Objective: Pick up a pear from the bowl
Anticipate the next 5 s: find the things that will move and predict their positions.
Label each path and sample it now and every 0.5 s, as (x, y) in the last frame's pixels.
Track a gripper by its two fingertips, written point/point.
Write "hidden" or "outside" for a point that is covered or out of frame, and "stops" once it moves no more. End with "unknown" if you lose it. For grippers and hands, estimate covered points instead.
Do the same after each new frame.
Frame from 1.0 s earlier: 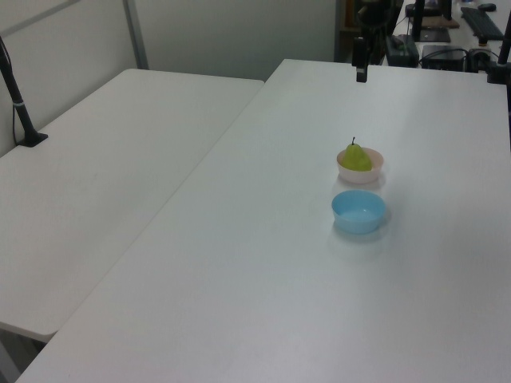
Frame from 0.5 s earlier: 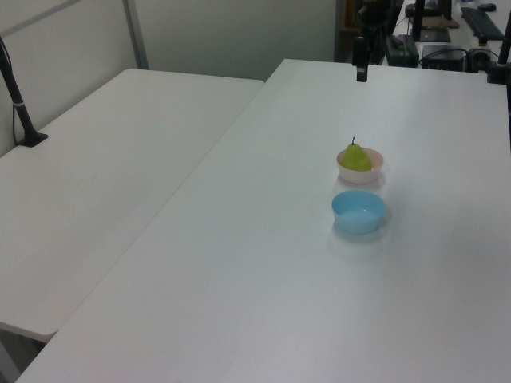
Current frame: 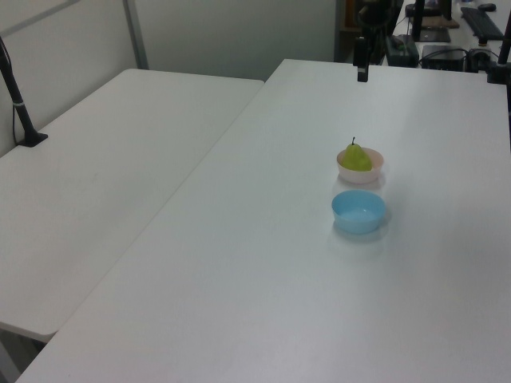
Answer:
green pear: (356, 159) (356, 159) (356, 159) (356, 159) (356, 159) (356, 160) (357, 156) (363, 129) (373, 97) (376, 95) (374, 115)
gripper: (375, 64)/(363, 81) (377, 71)/(373, 88) (373, 101)/(374, 119) (365, 128)/(367, 145) (361, 146)/(364, 164) (358, 156)/(361, 173) (358, 158)/(361, 172) (366, 127)/(369, 140) (376, 91)/(376, 104) (383, 90)/(381, 102) (379, 114)/(377, 126)

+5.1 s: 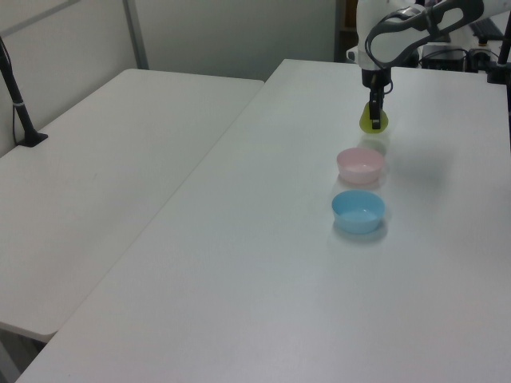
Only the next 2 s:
gripper: (379, 116)/(377, 128) (380, 119)/(378, 133) (366, 101)/(360, 118) (363, 84)/(354, 102) (375, 72)/(365, 91)

